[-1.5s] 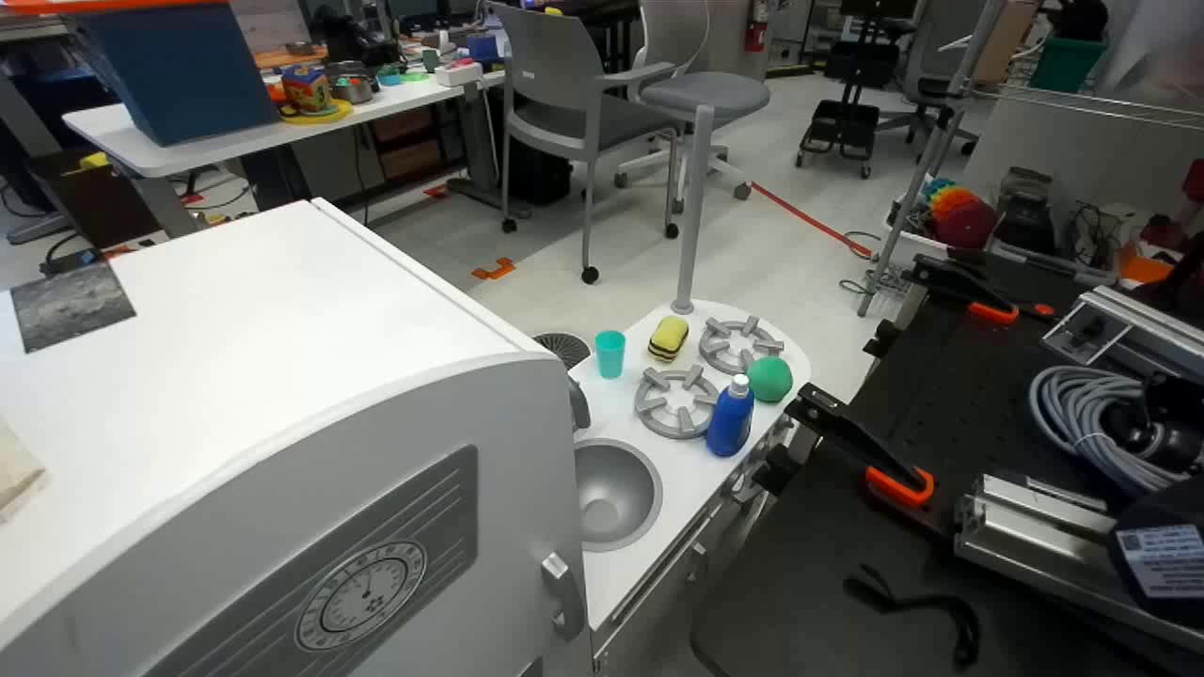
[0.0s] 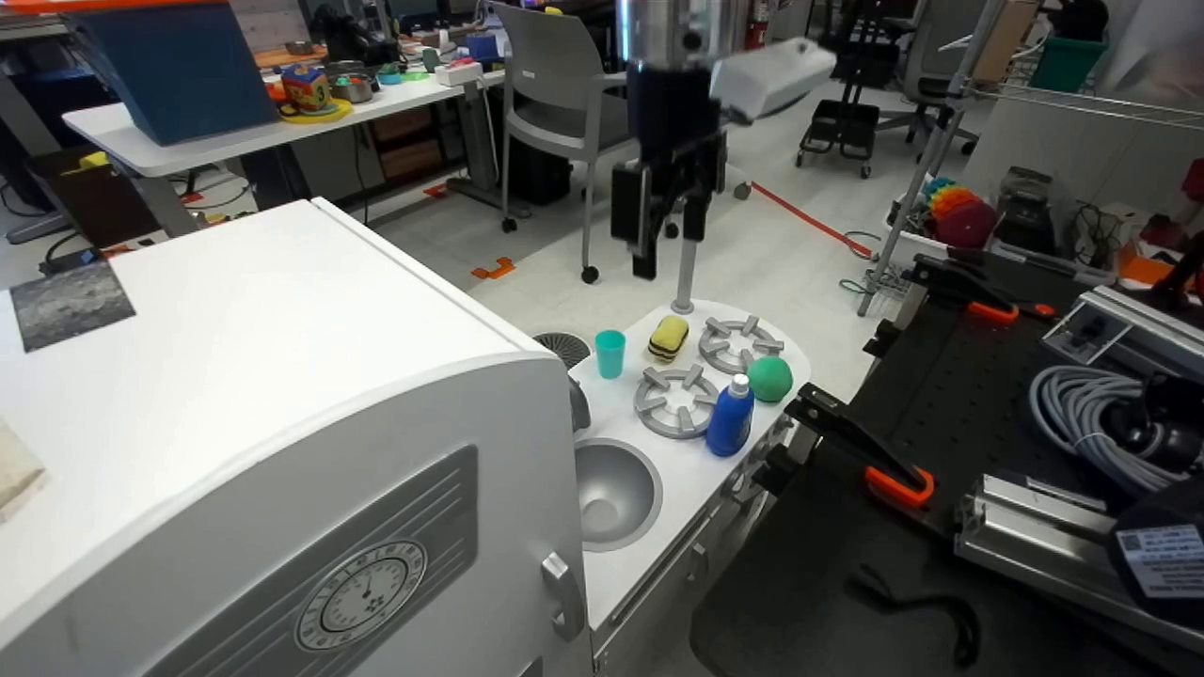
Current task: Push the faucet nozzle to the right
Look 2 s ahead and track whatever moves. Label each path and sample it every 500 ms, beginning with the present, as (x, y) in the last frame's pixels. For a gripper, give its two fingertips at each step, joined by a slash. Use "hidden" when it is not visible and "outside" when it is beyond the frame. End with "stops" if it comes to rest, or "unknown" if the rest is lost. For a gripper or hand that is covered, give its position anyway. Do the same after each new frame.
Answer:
gray toy faucet nozzle: (574, 401) (574, 401) (574, 401) (575, 388) (576, 376)
black robot gripper: (645, 276)/(694, 239) (625, 387)/(664, 341) (581, 434)/(609, 384) (585, 403)/(616, 356) (588, 371)/(622, 329)

